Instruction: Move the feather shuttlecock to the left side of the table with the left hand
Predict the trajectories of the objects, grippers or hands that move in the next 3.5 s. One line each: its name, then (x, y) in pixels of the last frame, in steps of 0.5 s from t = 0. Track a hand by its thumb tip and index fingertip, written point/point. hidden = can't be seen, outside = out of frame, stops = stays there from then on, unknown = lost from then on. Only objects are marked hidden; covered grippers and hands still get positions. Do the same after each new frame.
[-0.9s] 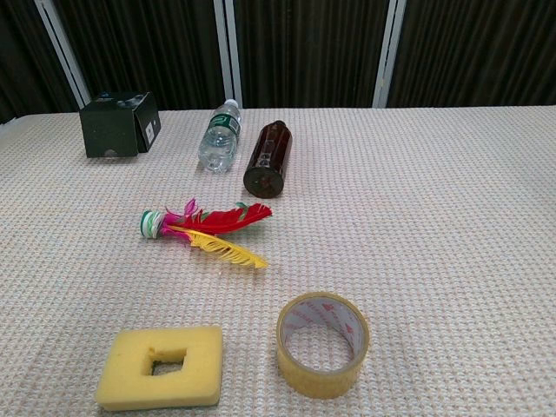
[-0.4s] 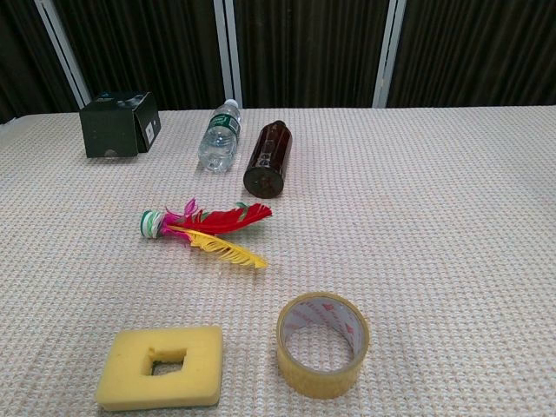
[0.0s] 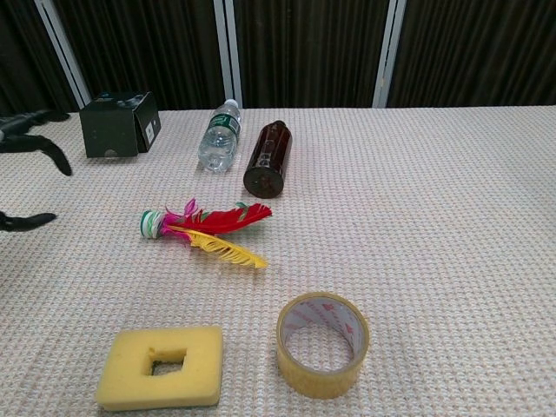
colorful feather shuttlecock: (203, 229) (203, 229) (206, 233) (195, 220) (74, 188) (28, 218) (19, 229) (16, 229)
five-fingered robot hand: (56, 216)/(69, 174) (191, 227)/(202, 195) (225, 232)/(228, 210) (227, 219)/(227, 195) (89, 178)/(85, 168) outside outside outside

